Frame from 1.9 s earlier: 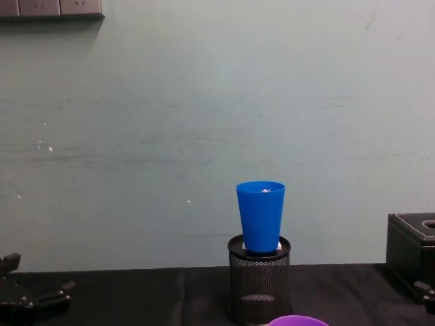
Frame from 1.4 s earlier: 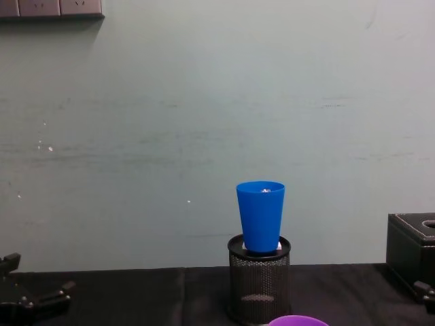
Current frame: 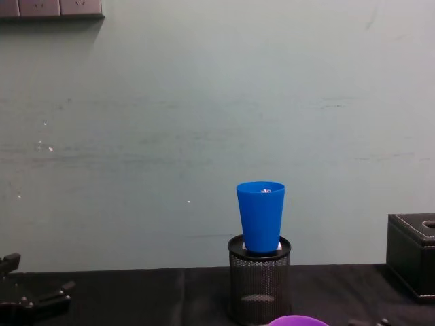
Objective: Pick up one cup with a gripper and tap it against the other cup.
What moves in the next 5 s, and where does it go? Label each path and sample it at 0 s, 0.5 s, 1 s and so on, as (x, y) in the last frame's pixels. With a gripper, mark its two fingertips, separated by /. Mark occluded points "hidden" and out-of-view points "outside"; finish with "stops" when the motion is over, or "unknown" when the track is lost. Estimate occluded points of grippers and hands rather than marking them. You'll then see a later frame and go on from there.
purple plastic cup: (295, 325) (295, 325) (295, 325) (296, 325) (295, 316) (291, 289) (287, 251) stops
right gripper: (307, 325)/(351, 325) (285, 325)/(331, 323) (273, 325)/(316, 322) (274, 325)/(310, 324) (272, 312)/(306, 302) (266, 279)/(301, 256) (262, 234)/(296, 214) stops

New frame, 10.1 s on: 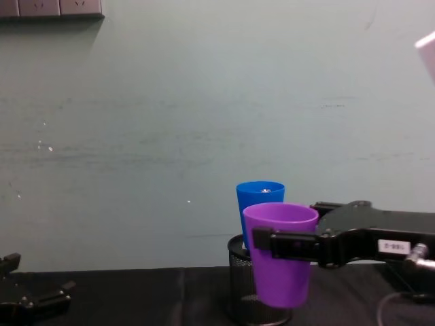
purple plastic cup: (281, 254) (268, 242) (255, 232) (254, 222) (253, 212) (252, 206) stops
right gripper: (255, 238)/(289, 217) (243, 228)/(275, 211) (230, 218)/(263, 203) (229, 208)/(261, 194) (228, 199)/(259, 185) (228, 193)/(258, 180) stops

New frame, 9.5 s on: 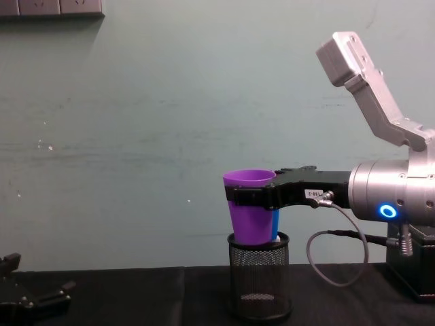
purple plastic cup: (251, 206) (251, 206) (251, 206) (253, 204) (264, 234) (281, 286) (289, 320) (291, 325) stops
right gripper: (227, 193)/(258, 180) (227, 193)/(258, 180) (227, 193)/(258, 180) (229, 191)/(260, 178) (239, 223)/(272, 206) (254, 278)/(290, 255) (263, 319)/(301, 302) (264, 325)/(304, 319) (259, 325)/(305, 311) (256, 325)/(308, 293) (303, 238)/(360, 219)

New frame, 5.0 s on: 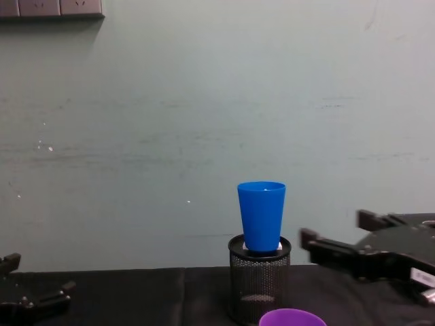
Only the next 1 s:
right gripper: (303, 238)/(360, 219) (360, 279)/(425, 267) (356, 285)/(420, 274)

